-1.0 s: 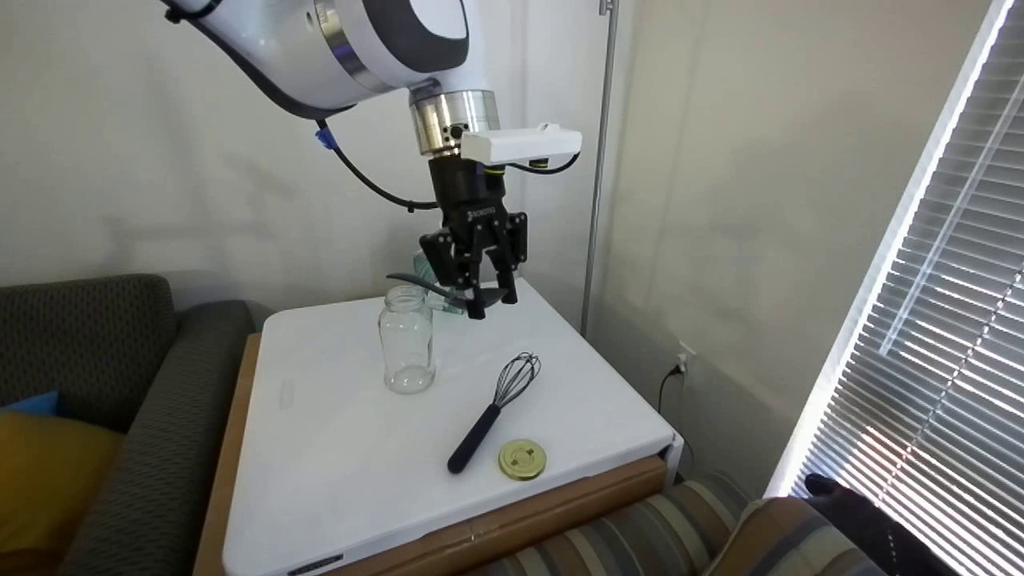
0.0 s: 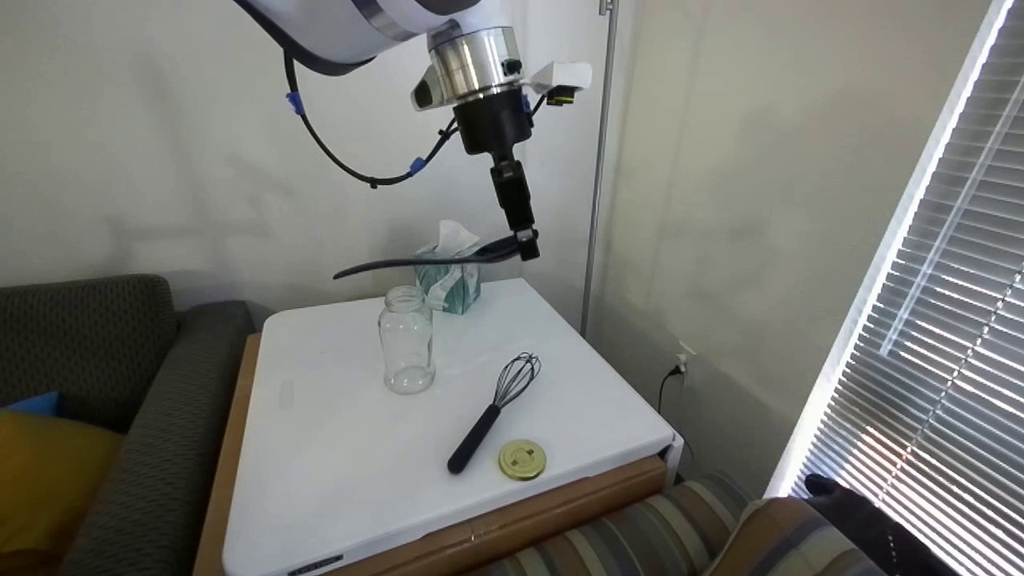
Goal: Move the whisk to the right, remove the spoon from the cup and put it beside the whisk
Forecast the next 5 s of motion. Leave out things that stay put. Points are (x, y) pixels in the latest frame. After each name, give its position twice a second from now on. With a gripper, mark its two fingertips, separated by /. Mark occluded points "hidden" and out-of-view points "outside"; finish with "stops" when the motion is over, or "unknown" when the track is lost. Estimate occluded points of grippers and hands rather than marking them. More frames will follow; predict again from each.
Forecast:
black spoon: (440, 259) (439, 273) (442, 267) (431, 283) (427, 317) (452, 348) (444, 354) (417, 371) (404, 386) (402, 403) (402, 406)
gripper: (527, 245)/(531, 256) (531, 255)/(541, 264) (528, 240)/(542, 248) (494, 245)/(515, 252) (469, 277)/(494, 279) (491, 300)/(517, 305) (486, 308)/(511, 318) (460, 324)/(483, 336) (446, 342)/(469, 354) (448, 359)/(472, 370) (467, 356)/(490, 369)

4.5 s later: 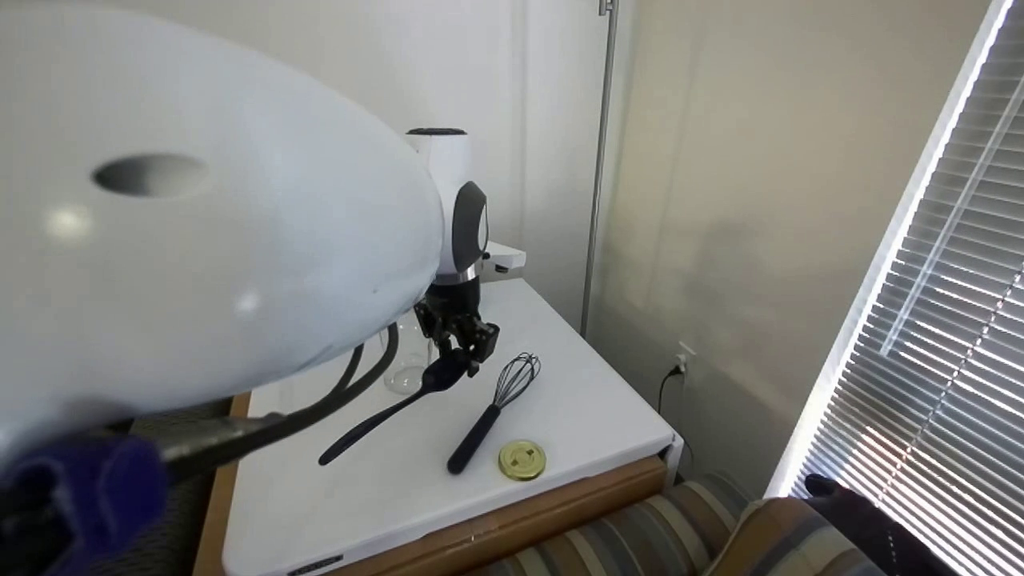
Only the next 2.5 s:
black spoon: (402, 403) (402, 405) (402, 408) (407, 418) (413, 429) (413, 429)
gripper: (447, 359)/(471, 370) (467, 356)/(490, 368) (451, 369)/(474, 381) (455, 369)/(477, 382) (451, 360)/(489, 381) (476, 315)/(516, 337)

